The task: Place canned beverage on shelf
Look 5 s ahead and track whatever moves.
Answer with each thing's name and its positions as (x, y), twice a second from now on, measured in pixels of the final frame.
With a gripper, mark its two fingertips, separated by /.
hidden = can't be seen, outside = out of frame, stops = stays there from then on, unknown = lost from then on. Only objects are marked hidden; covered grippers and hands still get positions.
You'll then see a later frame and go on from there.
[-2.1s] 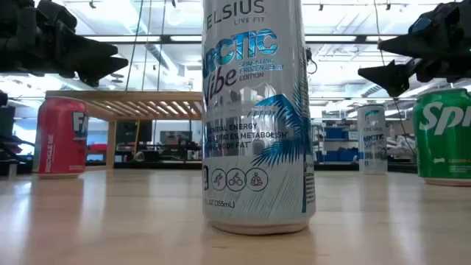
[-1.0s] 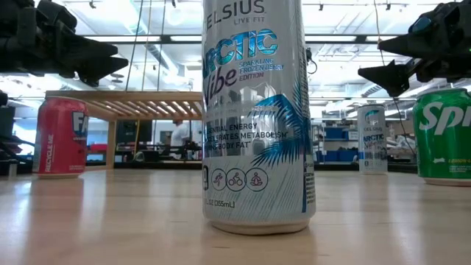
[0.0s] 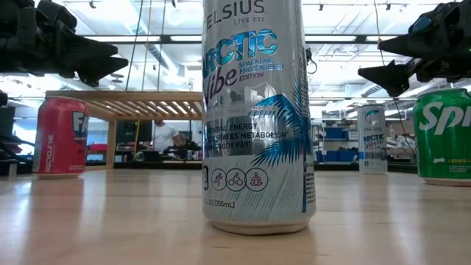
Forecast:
robot's left gripper: (127, 64)/(117, 52) (127, 64)/(117, 52) (127, 64)/(117, 52) (127, 61)/(117, 48) (127, 56)/(117, 40) (128, 59)/(118, 44) (128, 66)/(120, 50) (128, 60)/(119, 43) (128, 53)/(119, 36) stops
robot's right gripper: (378, 48)/(357, 74) (377, 48)/(357, 74) (370, 49)/(356, 71) (376, 15)/(359, 43) (372, 0)/(357, 26) (352, 39)/(366, 48) (357, 62)/(375, 69) (366, 77)/(389, 85) (363, 97)/(386, 98) (357, 113)/(382, 111) (353, 123)/(373, 122)

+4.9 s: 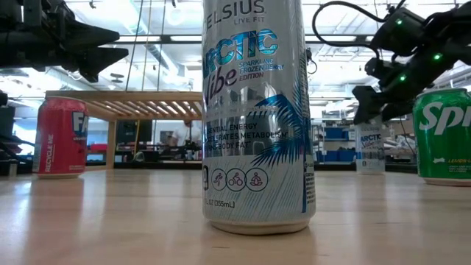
slim silver Celsius can: (369, 140) (363, 140) (333, 99) hidden hidden hidden hidden hidden hidden hidden hidden
robot's left gripper: (128, 53)/(119, 38) (128, 53)/(119, 38) (128, 53)/(119, 37) (126, 52)/(119, 37) (118, 38)/(113, 22) (117, 38)/(113, 21) (117, 38)/(113, 22) (117, 40)/(113, 23) (117, 40)/(113, 24) (119, 47)/(115, 33) (117, 58)/(114, 45)
robot's right gripper: (353, 122)/(375, 121) (352, 123)/(367, 122) (325, 81)/(338, 83) (285, 57)/(297, 60) (246, 52)/(258, 55) (221, 57)/(232, 62) (217, 60)/(228, 65) (214, 61)/(227, 67) (213, 63)/(228, 68) (216, 48)/(232, 56) (229, 34)/(244, 42)

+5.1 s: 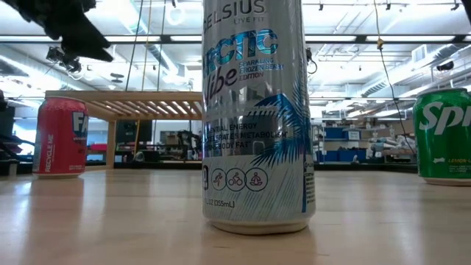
robot's left gripper: (112, 61)/(110, 47) (99, 60)/(102, 46) (74, 79)/(81, 69) (79, 79)/(85, 68) (93, 76)/(98, 64) (92, 77)/(97, 64) (84, 81)/(90, 64) (67, 86)/(78, 72) (63, 94)/(88, 88) (54, 91)/(100, 87) (42, 95)/(93, 100)
robot's right gripper: (230, 36)/(244, 43) (237, 39)/(251, 46) (250, 31)/(263, 40) (252, 34)/(265, 44) (243, 23)/(257, 34) (234, 4)/(250, 18) outside/(248, 11) outside/(248, 11) outside/(248, 9) outside/(247, 8) outside/(248, 13)

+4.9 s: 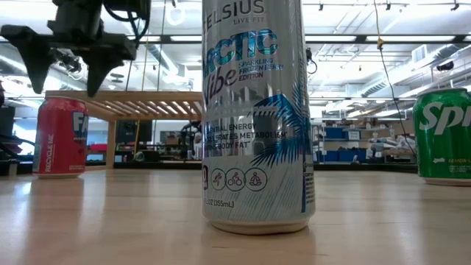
red Fanta can: (61, 138) (68, 138) (75, 138) (75, 138) (75, 138) (75, 138) (74, 138) (74, 138) (78, 127) (107, 93) (149, 28)
robot's left gripper: (39, 92)/(90, 97) (49, 105)/(100, 111) (54, 110)/(106, 118) (54, 110)/(107, 119) (53, 109)/(106, 120) (52, 109)/(102, 120) (47, 128)/(96, 137) (52, 128)/(96, 135) (59, 118)/(98, 117) (95, 92)/(124, 78) (137, 38)/(157, 15)
robot's right gripper: outside/(248, 11) (234, 3)/(248, 15) (235, 6)/(249, 16) (235, 8)/(249, 18) (237, 11)/(250, 21) (238, 14)/(251, 24) (238, 15)/(251, 24) (239, 16)/(252, 25) (241, 20)/(254, 28) (245, 26)/(258, 32) (246, 28)/(259, 34)

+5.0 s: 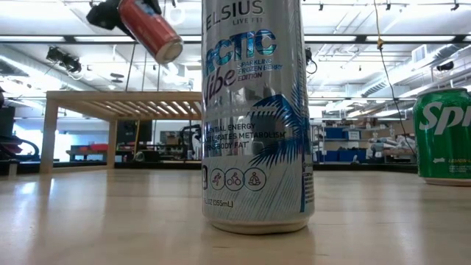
red Fanta can: (149, 28) (158, 38) (166, 47) (174, 57) (175, 59) (175, 61) (179, 69) (181, 73) (181, 75) (181, 79) (183, 80)
robot's left gripper: (137, 38)/(157, 15) (144, 38)/(162, 21) (157, 52)/(174, 39) (166, 60)/(179, 48) (168, 63)/(174, 55) (176, 60)/(171, 55) (177, 72)/(172, 68) (182, 72)/(177, 69) (183, 78)/(178, 75) stops
robot's right gripper: (246, 28)/(259, 34) (247, 29)/(260, 35) (252, 36)/(266, 42) (250, 33)/(264, 41) (247, 28)/(263, 40) (247, 27)/(263, 40) (246, 26)/(263, 39) (243, 22)/(260, 36) (242, 20)/(258, 35) stops

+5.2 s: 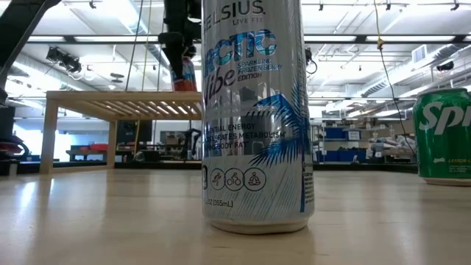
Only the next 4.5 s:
robot's left gripper: (185, 78)/(180, 78) (185, 79)/(180, 78) (185, 79)/(180, 78) (185, 79)/(180, 77) (185, 79)/(178, 79) (186, 68)/(182, 69) (186, 65)/(185, 65) (192, 64)/(192, 64) (192, 70)/(193, 70) (189, 72)/(189, 71)

